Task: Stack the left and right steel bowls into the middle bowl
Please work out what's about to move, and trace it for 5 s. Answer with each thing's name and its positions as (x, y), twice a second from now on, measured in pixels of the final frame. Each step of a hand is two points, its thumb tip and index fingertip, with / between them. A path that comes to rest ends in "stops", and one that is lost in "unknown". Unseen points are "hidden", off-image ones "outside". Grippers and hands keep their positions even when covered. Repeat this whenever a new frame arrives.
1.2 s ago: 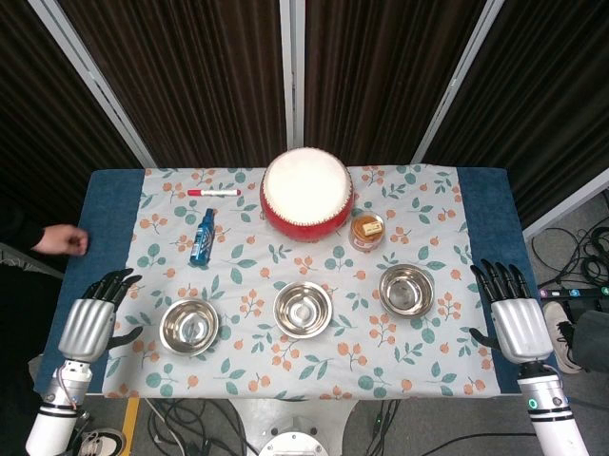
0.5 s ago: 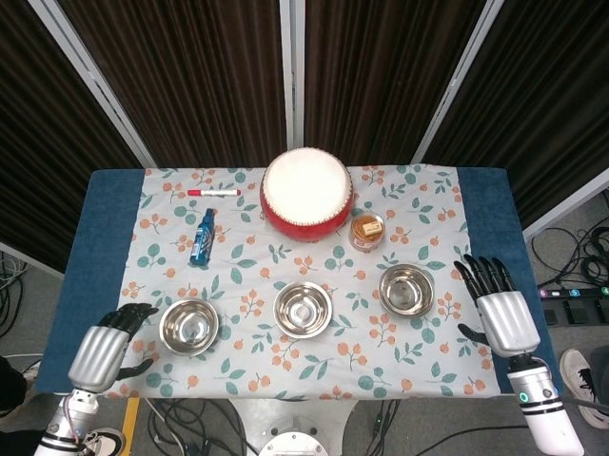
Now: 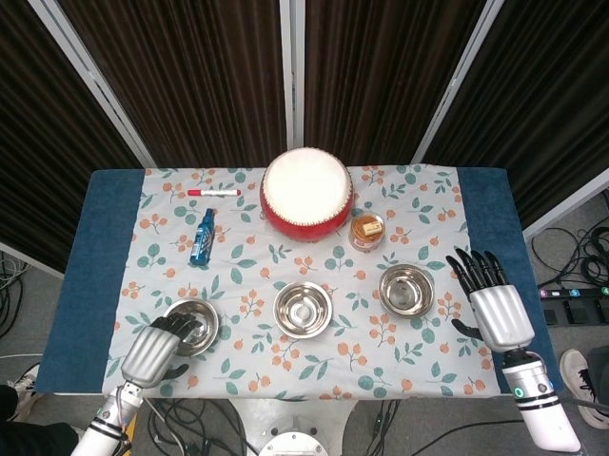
steel bowl: (189, 327) (189, 327) (188, 326) (191, 323) (229, 311) (283, 308) (306, 309) stops
left robot hand: (187, 366)/(201, 323) (188, 362)/(198, 330) (187, 355)/(199, 332) (194, 351)/(204, 329) (231, 337)/(243, 318) (282, 334)/(295, 314) (281, 338)/(307, 307) (205, 315)/(213, 271) (173, 307)/(176, 261) (156, 305)/(159, 258) (155, 303)/(156, 257)
right robot hand: (452, 320)/(446, 256) (455, 318)/(450, 255) (457, 316)/(452, 254) (460, 316)/(456, 252) (464, 305)/(472, 238) (483, 297)/(501, 227) (489, 298)/(507, 229) (456, 321)/(450, 266) (425, 319)/(416, 279) (397, 310)/(392, 284) (393, 310)/(387, 284)

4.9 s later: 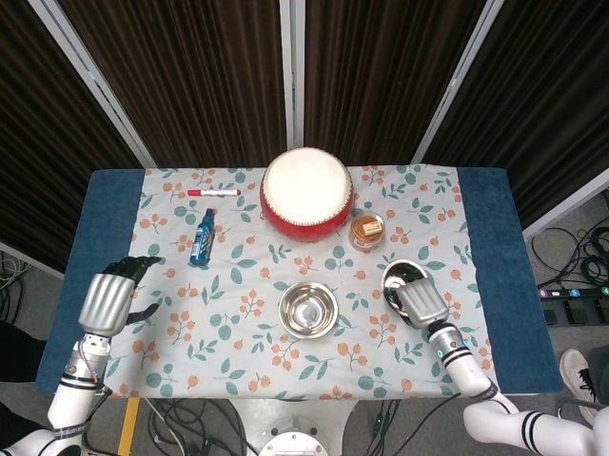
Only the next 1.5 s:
steel bowl: (407, 288) (377, 287) (316, 299) (309, 309)
left robot hand: (158, 305)/(161, 258) (141, 297)/(138, 251) (115, 291)/(114, 255) (126, 291)/(128, 255)
right robot hand: (399, 310)/(393, 284) (372, 310)/(364, 283) (320, 321)/(311, 298) (359, 311)/(332, 259)

